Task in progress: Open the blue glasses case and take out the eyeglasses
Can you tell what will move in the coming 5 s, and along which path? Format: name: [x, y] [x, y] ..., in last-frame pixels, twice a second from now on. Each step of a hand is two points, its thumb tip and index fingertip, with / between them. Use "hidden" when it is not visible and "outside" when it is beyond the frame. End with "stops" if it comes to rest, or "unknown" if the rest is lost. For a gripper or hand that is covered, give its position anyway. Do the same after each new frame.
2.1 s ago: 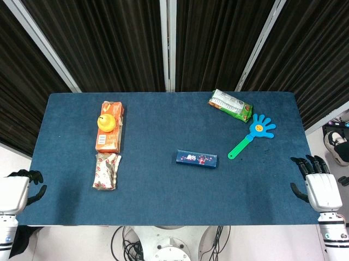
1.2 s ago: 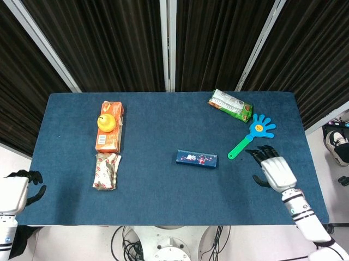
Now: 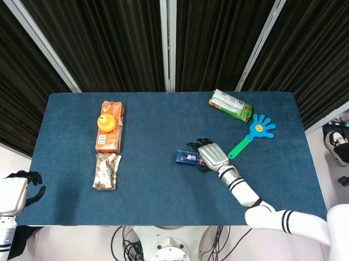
blue glasses case: [196, 159] [196, 159] [199, 159] [202, 162] [202, 154] [202, 154] [202, 148] [203, 143] [203, 144] [202, 149] [192, 159]
thin-framed eyeglasses: hidden hidden hidden [202, 161] [202, 162] [202, 162] [197, 156] hidden [196, 147] [194, 150] [184, 152]
right robot hand: [197, 166]/[187, 144] [195, 166]/[186, 146] [198, 164]/[189, 150] [201, 158]/[193, 154] [195, 146]/[184, 128] [203, 174]/[188, 144] [189, 159]/[176, 131] [188, 149]/[178, 124] [205, 163]/[193, 144] [201, 168]/[188, 151] [177, 167]/[164, 151]

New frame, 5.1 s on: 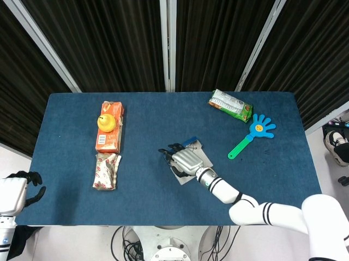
blue glasses case: [189, 161] [184, 162] [184, 162] [184, 162] [184, 161] [185, 158] [188, 157] [188, 152] stops
thin-framed eyeglasses: [182, 153] [179, 153] [179, 153] [179, 153] [179, 152] [180, 150] [185, 154] [187, 157] [189, 163] stops
right robot hand: [172, 167]/[159, 150] [181, 152]/[168, 132] [183, 149]/[175, 140] [180, 149]/[175, 144] [180, 148]/[175, 143] [181, 146]/[176, 140] [185, 146]/[180, 140] [185, 141]/[181, 135] [183, 148]/[174, 127] [187, 158]/[180, 141] [192, 166]/[187, 159]

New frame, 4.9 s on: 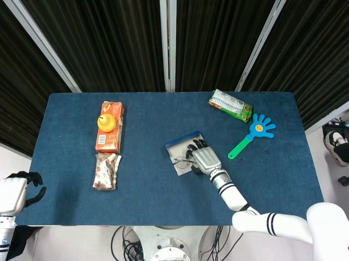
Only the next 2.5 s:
thin-framed eyeglasses: [189, 164] [190, 166] [188, 168] [168, 186] [166, 191] [166, 191]
right robot hand: [192, 166]/[187, 158] [190, 165]/[189, 161] [187, 167]/[186, 164] [163, 178]/[160, 173] [187, 172]/[174, 152] [254, 174]/[252, 146]

